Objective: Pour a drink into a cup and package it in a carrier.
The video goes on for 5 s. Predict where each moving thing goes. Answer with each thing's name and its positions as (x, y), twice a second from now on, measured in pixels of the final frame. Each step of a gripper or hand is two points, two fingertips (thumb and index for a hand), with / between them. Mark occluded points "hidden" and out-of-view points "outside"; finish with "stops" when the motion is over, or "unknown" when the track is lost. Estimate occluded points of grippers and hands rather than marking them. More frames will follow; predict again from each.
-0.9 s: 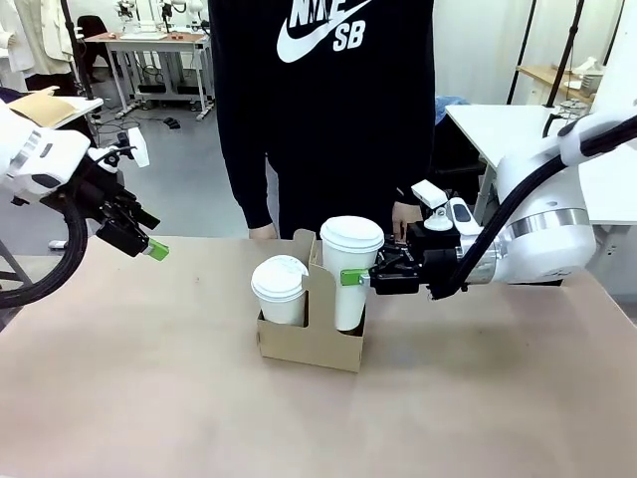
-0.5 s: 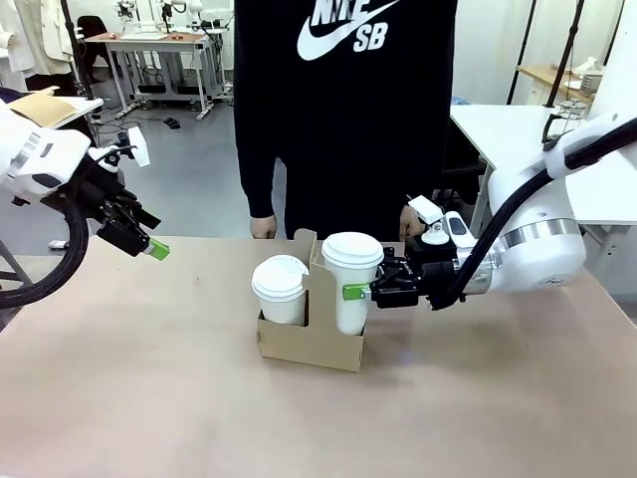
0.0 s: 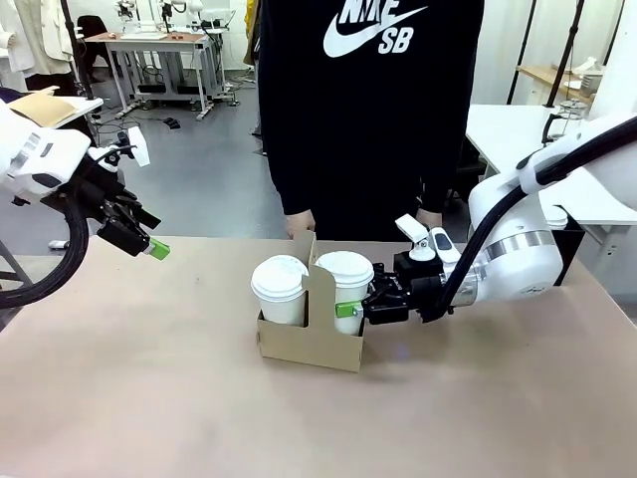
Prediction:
white lidded paper cup: (343, 301) (346, 305) (348, 306) (348, 307) (348, 307) (348, 307) (347, 304) (345, 296) (342, 289) (352, 258) (402, 197)
white lidded paper cup: (283, 301) (284, 300) (288, 299) (288, 299) (288, 299) (288, 299) (287, 296) (284, 289) (282, 282) (301, 256) (379, 202)
brown cardboard cup carrier: (312, 315) (313, 313) (315, 312) (315, 312) (315, 312) (315, 312) (314, 309) (312, 303) (310, 297) (325, 268) (390, 209)
hand on the left: (312, 237)/(304, 244) (300, 233)/(293, 240) (306, 233)/(298, 241) (307, 234)/(299, 242) (307, 233)/(299, 241) (307, 233)/(299, 241) (308, 233)/(300, 241) (312, 233)/(304, 241) (315, 232)/(308, 240) (334, 206)/(331, 215) (399, 151)/(401, 159)
hand on the right: (417, 238)/(423, 244) (417, 238)/(424, 243) (418, 237)/(425, 241) (418, 239)/(426, 242) (418, 239)/(426, 241) (418, 239)/(426, 241) (418, 236)/(424, 239) (417, 230)/(420, 233) (416, 223)/(416, 227) (410, 208)/(408, 214) outside
robot's right gripper: (328, 289)/(335, 310) (333, 291)/(341, 315) (346, 282)/(355, 310) (393, 271)/(400, 298) (497, 253)/(491, 274) (550, 259)/(531, 276) stops

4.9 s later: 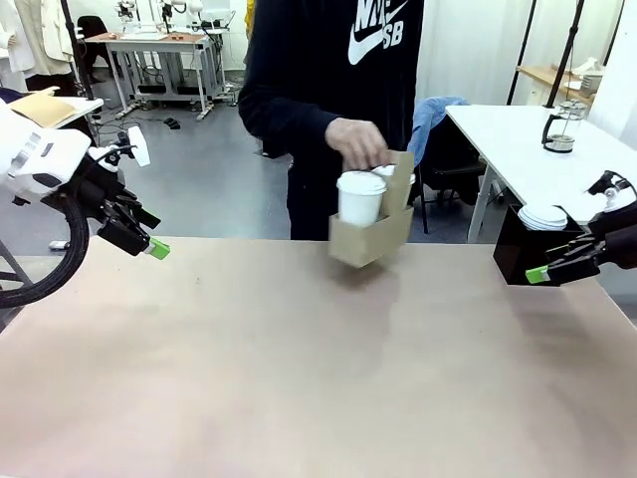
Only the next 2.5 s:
white lidded paper cup: (388, 205) (456, 162) (528, 128) (585, 131) (591, 134) (591, 134)
white lidded paper cup: (359, 211) (458, 167) (540, 132) (554, 132) (566, 134) (566, 134)
brown cardboard cup carrier: (373, 218) (456, 173) (532, 136) (568, 135) (578, 138) (578, 138)
hand on the left: (383, 158)/(384, 166) (464, 122)/(468, 128) (543, 93)/(550, 96) (594, 94)/(603, 93) (573, 115)/(583, 112) (409, 204)/(414, 210)

